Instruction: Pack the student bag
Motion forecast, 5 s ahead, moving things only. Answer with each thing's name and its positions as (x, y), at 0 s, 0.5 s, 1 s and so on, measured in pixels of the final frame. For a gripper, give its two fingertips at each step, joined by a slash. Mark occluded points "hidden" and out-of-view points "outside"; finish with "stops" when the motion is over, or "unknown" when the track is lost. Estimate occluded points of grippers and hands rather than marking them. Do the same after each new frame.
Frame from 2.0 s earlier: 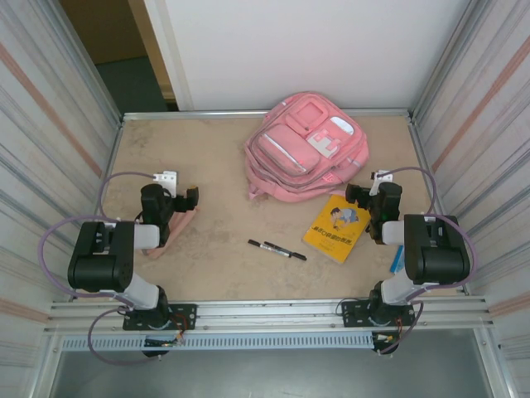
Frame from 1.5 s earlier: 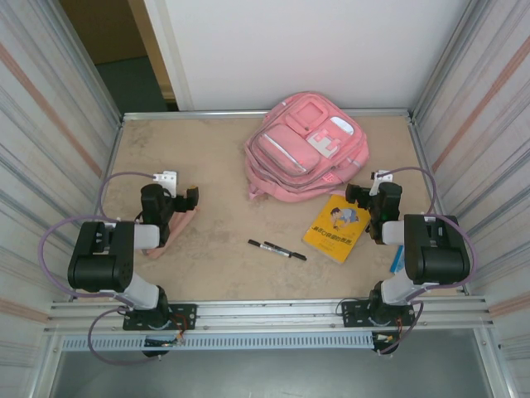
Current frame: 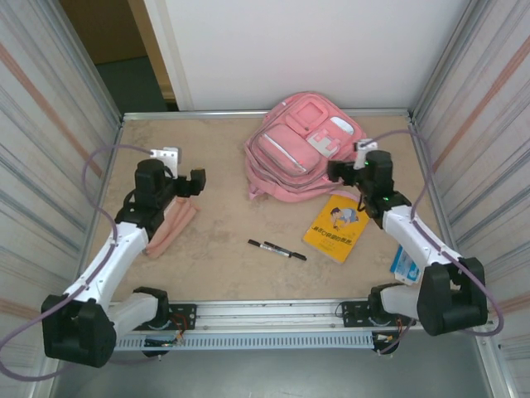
pink backpack: (306, 148) (306, 148) (306, 148) (302, 151) (275, 164) (253, 167) (250, 163) (252, 161) (253, 160) (254, 163) (256, 164)
robot's left gripper: (170, 166)/(200, 169) (189, 191)/(212, 193) (211, 221)/(229, 220) (207, 227)/(226, 224) (199, 230)/(221, 222) (197, 222)/(218, 208) (203, 206)/(220, 194) (235, 199)/(239, 196) (239, 185)/(239, 185) (247, 188)/(247, 188) (253, 190)/(253, 190)
robot's right gripper: (332, 161)/(361, 159) (288, 176)/(313, 170) (272, 168)/(288, 159) (278, 166)/(278, 166) (270, 174)/(270, 174) (266, 183)/(266, 171) (285, 165)/(300, 162) (278, 199)/(293, 204) (261, 209)/(277, 204) (267, 206)/(272, 185) (270, 197)/(270, 197)

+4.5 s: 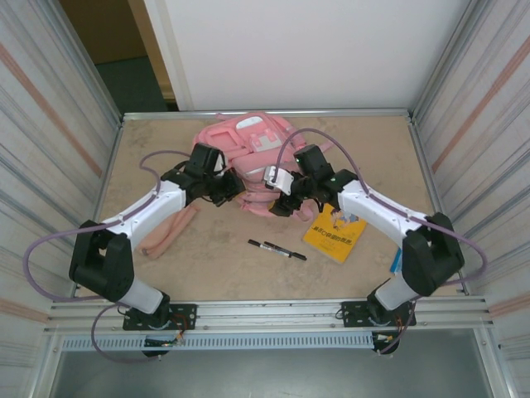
pink backpack: (254, 163) (256, 164) (258, 164) (262, 166) (263, 167) stops
robot's left gripper: (247, 188)/(247, 188) (254, 190)/(254, 190) (241, 196)/(251, 199) (252, 207)/(256, 209) (262, 203)/(266, 207) (255, 195)/(260, 199) (251, 195)/(259, 201) (252, 196)/(259, 203) (262, 203)/(262, 203) (241, 199)/(241, 199) (214, 192)/(214, 192)
robot's right gripper: (267, 206)/(272, 186) (270, 197)/(270, 197) (275, 189)/(275, 189) (279, 190)/(279, 190) (280, 189)/(280, 189) (280, 189)/(280, 189) (279, 190)/(279, 190) (277, 189)/(277, 189) (275, 192)/(275, 191) (275, 190)/(275, 190) (270, 192)/(270, 192)

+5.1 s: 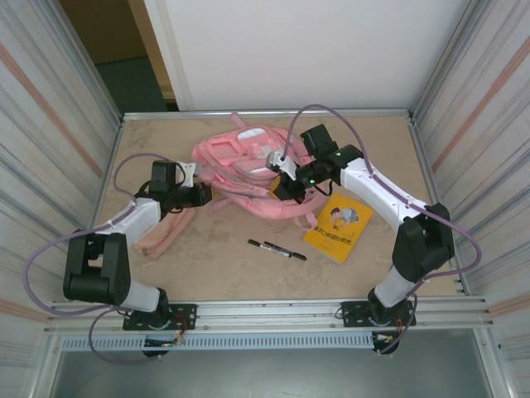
pink backpack: (262, 171) (260, 170) (260, 169) (258, 169) (257, 169) (254, 170) (251, 172) (248, 173) (242, 170) (238, 168) (237, 167)
robot's left gripper: (213, 191)/(213, 191) (209, 189)/(217, 185) (225, 204)/(235, 197) (230, 198)/(241, 186) (228, 186)/(236, 178) (228, 182)/(229, 181) (228, 182)/(228, 181) (232, 186)/(233, 185) (235, 185)/(236, 184) (235, 179)/(236, 178) (235, 178)/(235, 177)
robot's right gripper: (269, 193)/(269, 193) (270, 194)/(270, 194) (269, 191)/(269, 191) (264, 196)/(264, 196) (262, 194)/(262, 194) (262, 200)/(262, 200) (267, 209)/(274, 197) (265, 216)/(280, 211) (258, 210)/(269, 211) (265, 195)/(276, 194) (256, 210)/(270, 206)

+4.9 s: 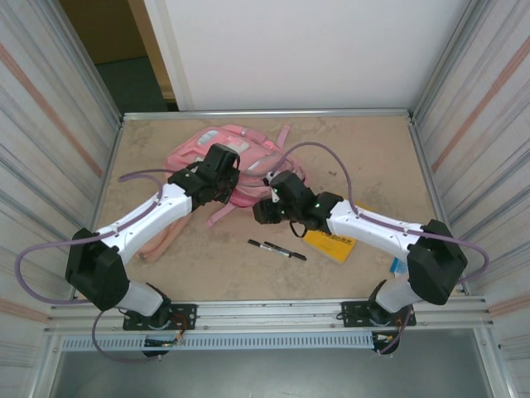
pink backpack: (237, 167) (237, 168) (237, 168) (238, 167) (249, 165) (254, 166) (251, 168) (250, 169) (255, 169) (266, 168) (277, 167)
robot's left gripper: (235, 178)/(235, 177) (234, 178)/(234, 178) (233, 178)/(233, 178) (230, 176)/(231, 176) (223, 170)/(226, 167) (209, 195)/(221, 182) (217, 209)/(227, 197) (220, 194)/(220, 194) (218, 187)/(218, 187) (216, 164)/(224, 156) (221, 199)/(233, 189)
robot's right gripper: (256, 210)/(269, 206) (250, 206)/(259, 204) (265, 206)/(266, 206) (287, 196)/(288, 196) (280, 200)/(281, 200) (244, 211)/(244, 211) (233, 214)/(233, 214) (240, 212)/(241, 212) (276, 209)/(276, 209) (263, 208)/(263, 208) (247, 209)/(247, 209)

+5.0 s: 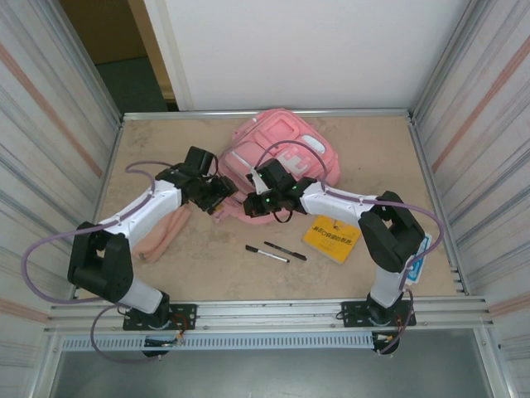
pink backpack: (278, 167) (277, 169) (276, 169) (270, 166) (267, 164) (270, 167) (270, 167) (270, 167) (269, 171) (267, 178) (257, 180)
white pen with black cap: (267, 254) (267, 254) (267, 254) (267, 254) (267, 254) (267, 254) (267, 254) (267, 254) (267, 254) (280, 258) (290, 259)
robot's left gripper: (225, 202)/(236, 191) (228, 202)/(232, 197) (228, 194)/(228, 194) (219, 187)/(219, 187) (222, 188)/(222, 188) (226, 193)/(234, 186) (208, 200)/(218, 192) (208, 219)/(217, 212) (210, 222)/(219, 216) (209, 200)/(219, 198) (214, 183)/(226, 191)
robot's right gripper: (243, 210)/(243, 210) (240, 212)/(240, 212) (250, 207)/(250, 207) (283, 209)/(283, 209) (308, 199)/(308, 199) (312, 185)/(321, 186) (272, 192)/(285, 186) (246, 199)/(257, 187) (256, 193)/(257, 192) (277, 154)/(277, 153) (276, 175)/(276, 174)

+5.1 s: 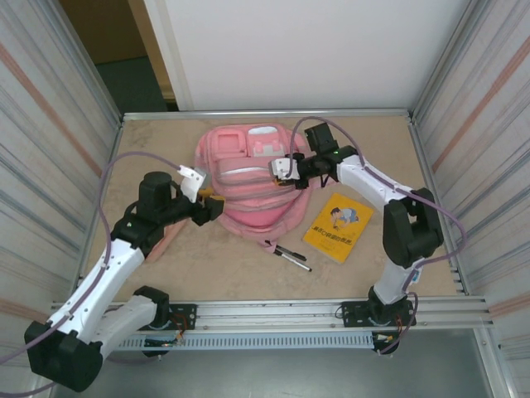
pink backpack: (254, 180) (239, 168) (234, 163) stops
yellow book: (338, 228) (338, 228) (338, 228) (338, 228) (334, 227) (329, 226) (323, 224) (321, 222) (322, 218) (297, 197) (249, 170)
robot's left gripper: (215, 189)/(226, 198) (211, 208)/(222, 216) (219, 205)/(235, 207) (266, 209)/(285, 215) (306, 212)/(327, 221) (313, 217)/(333, 223) (307, 215)/(324, 215) (310, 208)/(317, 207) (312, 207)/(314, 207) (289, 182)/(291, 182) (226, 167)/(228, 166)
robot's right gripper: (272, 179)/(272, 178) (263, 180)/(262, 173) (289, 165)/(310, 143) (374, 184)/(406, 195) (363, 219)/(379, 233) (356, 225)/(361, 229) (341, 218)/(345, 222) (338, 216)/(341, 221) (337, 214)/(341, 220) (326, 199)/(338, 206) (285, 196)/(297, 215)

